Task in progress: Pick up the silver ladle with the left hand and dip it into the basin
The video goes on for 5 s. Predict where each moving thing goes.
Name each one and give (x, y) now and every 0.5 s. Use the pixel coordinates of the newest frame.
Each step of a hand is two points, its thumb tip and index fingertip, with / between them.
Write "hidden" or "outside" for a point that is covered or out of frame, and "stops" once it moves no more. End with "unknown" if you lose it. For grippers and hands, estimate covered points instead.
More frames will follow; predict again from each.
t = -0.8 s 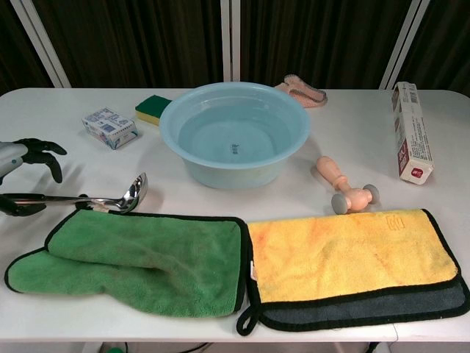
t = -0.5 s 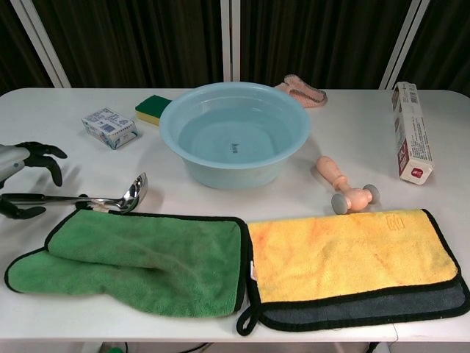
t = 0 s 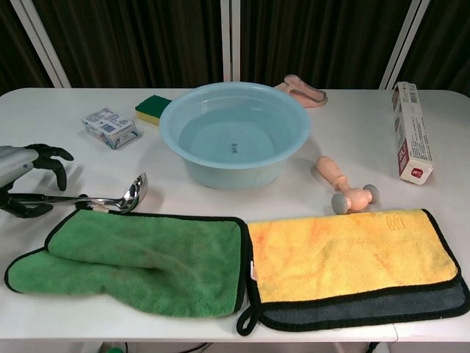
silver ladle: (85, 196) (85, 196) (86, 194) (90, 189) (91, 174) (94, 130) (119, 87) (169, 93) (191, 108) (197, 121) (201, 126)
left robot hand: (52, 207)/(63, 190) (55, 204)/(59, 195) (55, 197)/(57, 191) (54, 186)/(58, 180) (53, 168)/(57, 163) (54, 124)/(56, 118) (77, 78)/(81, 72) (130, 80)/(135, 74) (157, 90)/(162, 83) (165, 103)/(171, 96) (169, 109)/(174, 102)

